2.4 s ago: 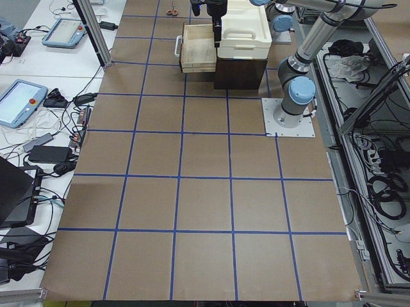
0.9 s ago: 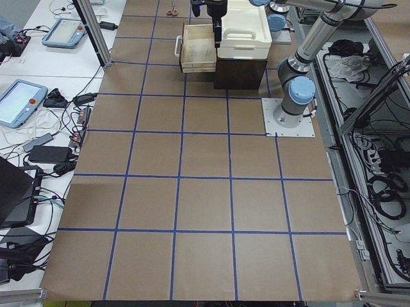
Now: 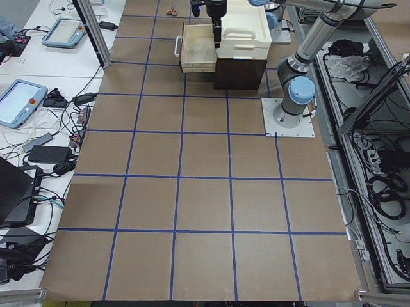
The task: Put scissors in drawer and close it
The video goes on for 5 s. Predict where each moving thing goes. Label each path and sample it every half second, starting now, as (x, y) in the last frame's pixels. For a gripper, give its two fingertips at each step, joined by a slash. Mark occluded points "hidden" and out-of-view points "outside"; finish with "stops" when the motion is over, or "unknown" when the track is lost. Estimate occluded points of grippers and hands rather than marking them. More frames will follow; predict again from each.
robot's right gripper: outside outside (179, 1)/outside (176, 4)/(165, 3) (178, 7)/(166, 6) (179, 8)/(168, 7) (179, 8)/(168, 8) (178, 8)/(171, 8) (177, 3)/(174, 3) outside outside

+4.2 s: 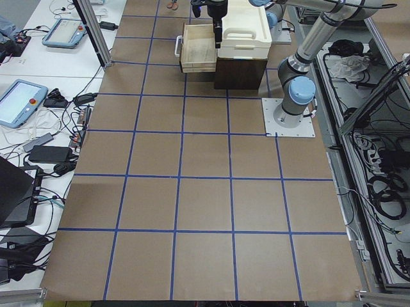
orange-handled scissors: (173, 3) hidden hidden hidden (184, 13) (189, 21) (197, 31) (199, 40) (199, 47) stops
robot's right gripper: (176, 0)/(173, 0) outside outside outside outside (194, 12)/(191, 12) (200, 22)/(197, 22) (200, 29)/(197, 30) (200, 32)/(197, 32) (204, 27)/(190, 28) (195, 14)/(187, 8)

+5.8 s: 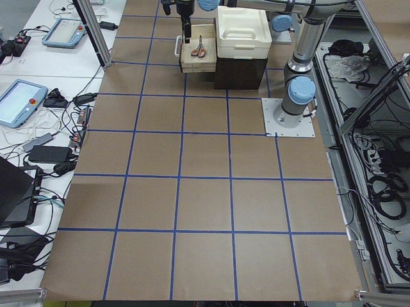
orange-handled scissors: (199, 49) (199, 49) (199, 49) (199, 49) (200, 49) (206, 48) (212, 48) (217, 48) hidden hidden hidden
wooden drawer with white handle: (198, 48) (198, 48) (198, 48) (198, 48) (199, 48) (205, 48) (211, 48) (217, 47) (222, 47) (227, 47) (230, 47)
robot's left gripper: (187, 44)/(184, 32) (175, 45)/(173, 34) (170, 50)/(170, 39) (167, 53)/(167, 43) (168, 56)/(169, 47) (174, 57)/(175, 47) (181, 53)/(182, 43) (194, 53)/(195, 44) (207, 54)/(208, 45) (199, 52)/(202, 42) (188, 36)/(192, 25)

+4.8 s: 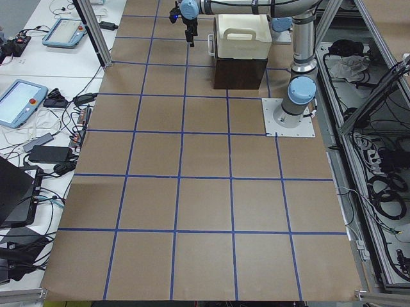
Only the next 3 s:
robot's left gripper: (193, 47)/(196, 37) (191, 26)/(194, 16) (200, 28)/(201, 17) (196, 32)/(197, 19) stops

